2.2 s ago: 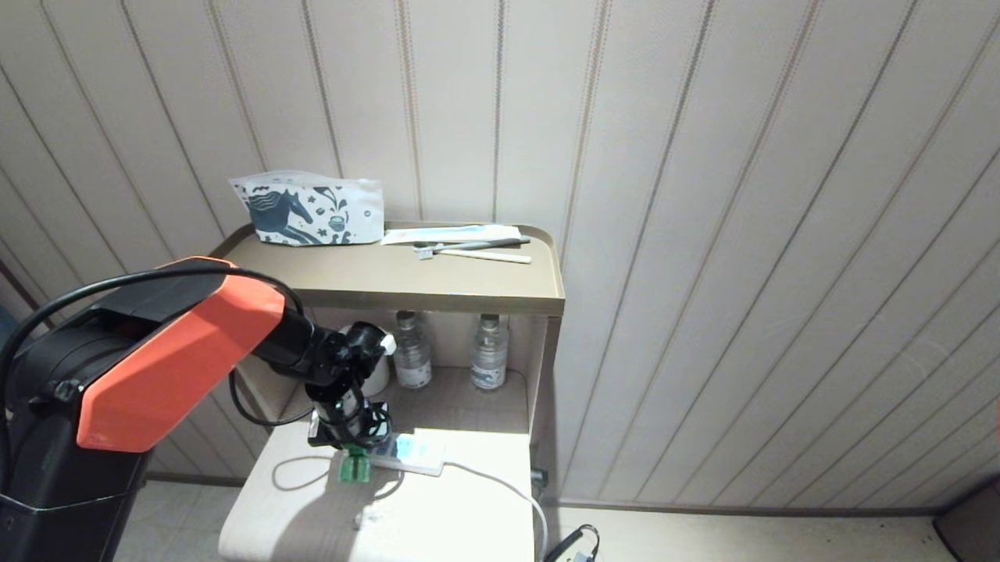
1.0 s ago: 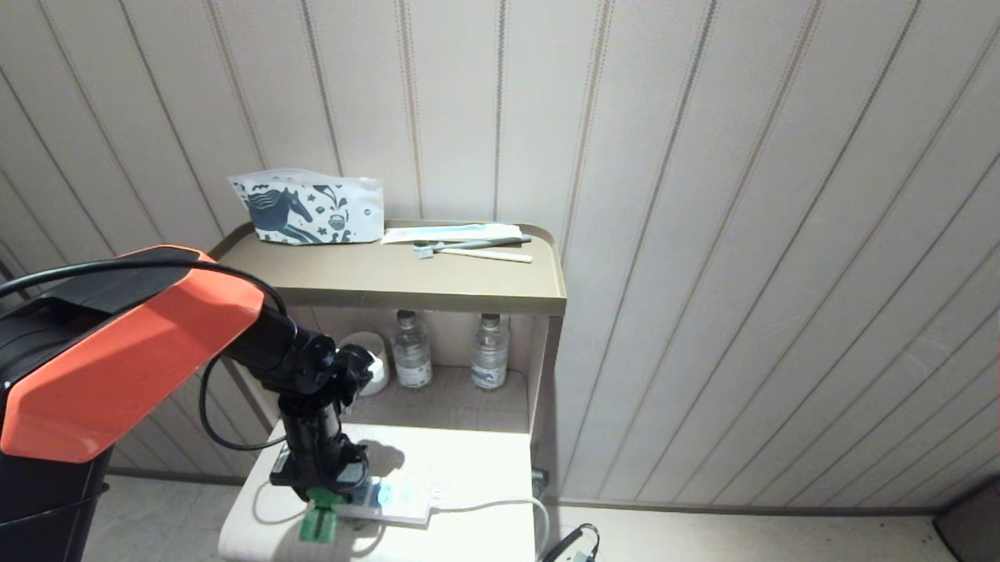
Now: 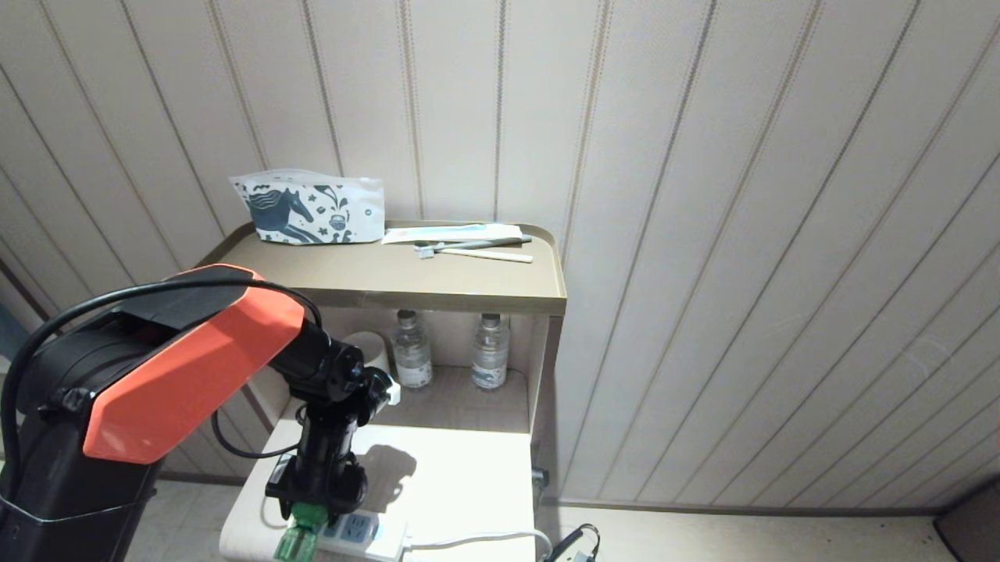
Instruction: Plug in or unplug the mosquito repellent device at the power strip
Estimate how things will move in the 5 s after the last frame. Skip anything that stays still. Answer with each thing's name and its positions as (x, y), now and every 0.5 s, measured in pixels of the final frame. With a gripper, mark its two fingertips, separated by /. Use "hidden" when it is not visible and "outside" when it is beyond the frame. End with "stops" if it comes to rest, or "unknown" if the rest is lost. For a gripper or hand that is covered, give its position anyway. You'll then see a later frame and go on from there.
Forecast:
green and white mosquito repellent device: (305, 528) (313, 517) (321, 506) (326, 490) stops
white power strip: (353, 531) (360, 519) (366, 507) (369, 493) stops
robot's left gripper: (294, 511)/(332, 517) (308, 491)/(345, 496) (305, 493)/(342, 498) (313, 479)/(348, 482) (314, 475)/(350, 478) (312, 459)/(366, 461) (316, 449)/(376, 452) (323, 434)/(381, 445) (308, 446)/(370, 458) (303, 456)/(367, 468) (307, 460)/(371, 472)

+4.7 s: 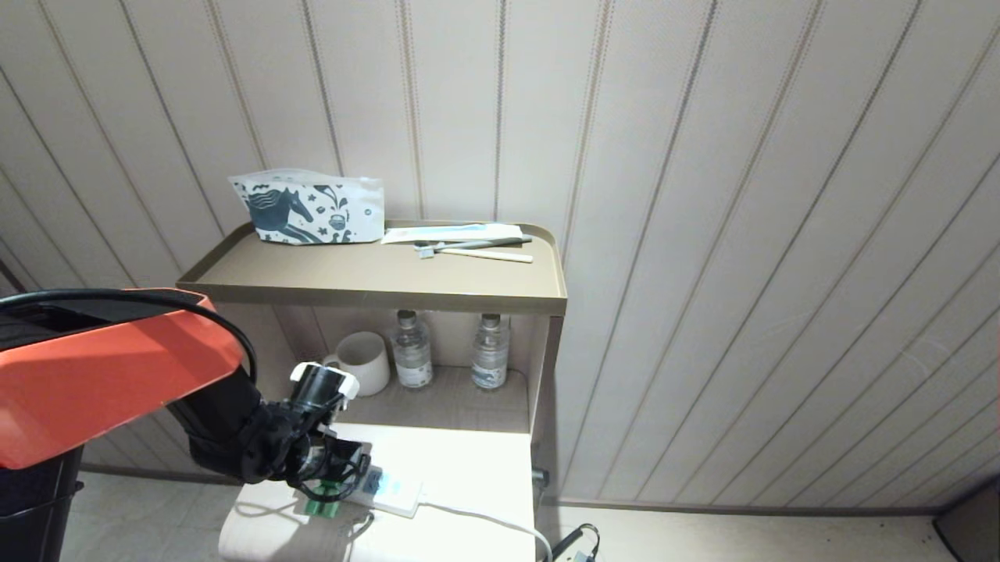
green and white mosquito repellent device: (328, 482) (328, 482) (328, 482) (328, 478) (326, 468) (321, 475) (320, 471) (322, 460) (316, 467) (299, 503) (281, 539)
white power strip: (370, 487) (370, 487) (370, 487) (369, 482) (367, 470) (364, 472) (364, 467) (368, 455) (365, 462) (352, 496) (339, 531)
robot's left gripper: (307, 451)/(370, 463) (305, 465)/(370, 476) (320, 463)/(365, 470) (322, 465)/(356, 470) (309, 458)/(343, 463) (304, 466)/(338, 471) (303, 474)/(337, 480) (305, 466)/(340, 471) (312, 439)/(347, 444) (293, 481)/(330, 488) (272, 524)/(310, 536)

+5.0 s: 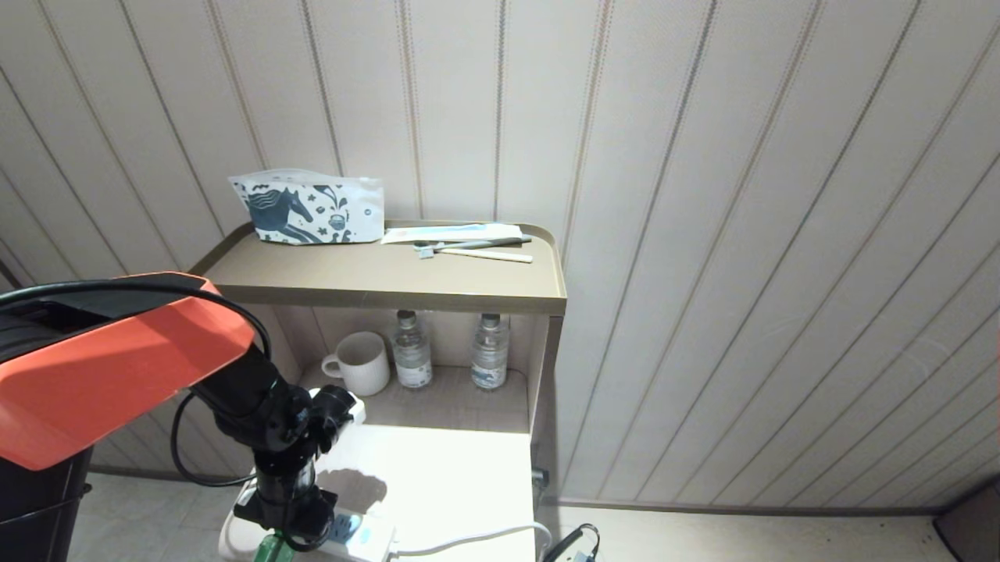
green and white mosquito repellent device: (281, 539) (286, 534) (290, 530) (307, 506) stops
white power strip: (339, 531) (342, 530) (345, 529) (356, 507) stops
robot's left gripper: (272, 524)/(310, 536) (276, 524)/(313, 538) (278, 521)/(314, 536) (297, 494)/(332, 506) (296, 479)/(347, 495) (296, 448)/(357, 463) (271, 440)/(343, 456) (234, 429)/(317, 446) (223, 421)/(269, 429) (238, 495)/(240, 496) (280, 524)/(282, 524)

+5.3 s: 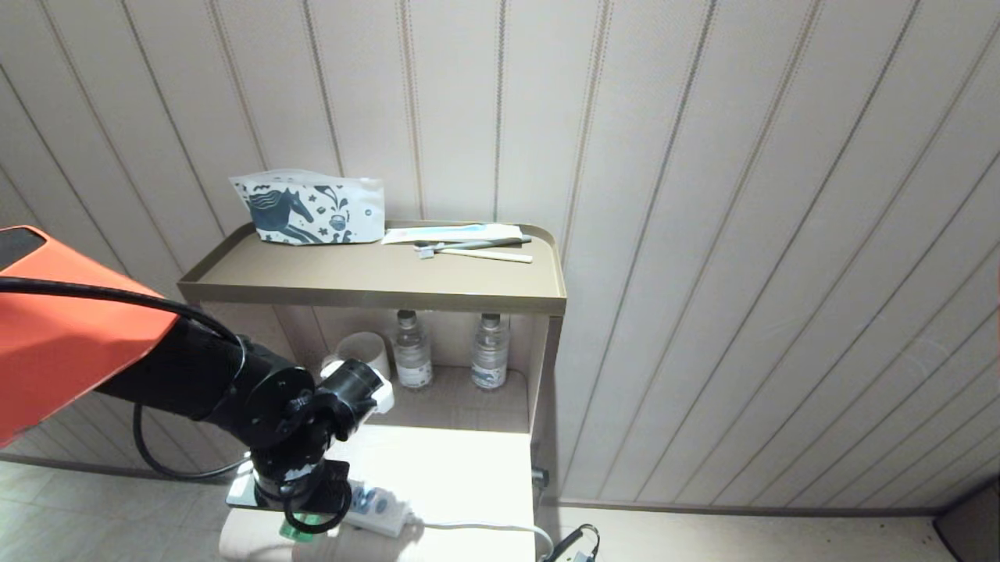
green and white mosquito repellent device: (308, 504) (308, 504) (308, 504) (308, 504) (310, 503) (316, 501) (316, 501) (316, 501) (317, 499) (318, 495) (320, 483)
robot's left gripper: (294, 498)/(296, 498) (295, 493)/(296, 493) (299, 490)/(301, 491) (300, 482)/(302, 482) (297, 479)/(299, 479) (297, 465)/(299, 465) (295, 470)/(297, 470) (310, 482)/(312, 482) (314, 483)/(315, 484) (315, 475)/(317, 475) (315, 473)/(316, 473)

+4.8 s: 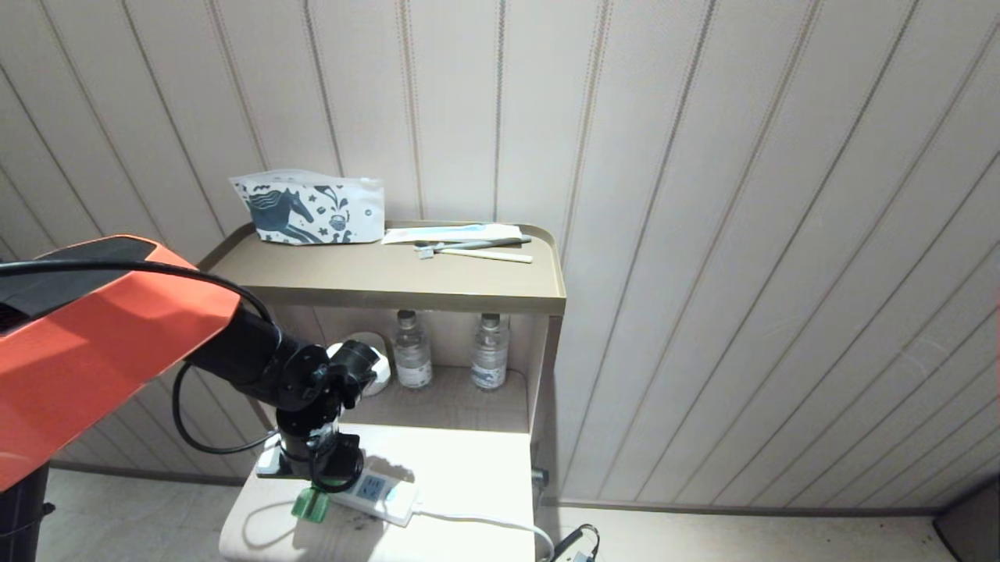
robot's left gripper: (314, 473)/(315, 473) (314, 469)/(315, 469) (304, 465)/(306, 465) (302, 452)/(304, 452) (246, 438)/(248, 438) (118, 477)/(120, 477) outside outside outside stops

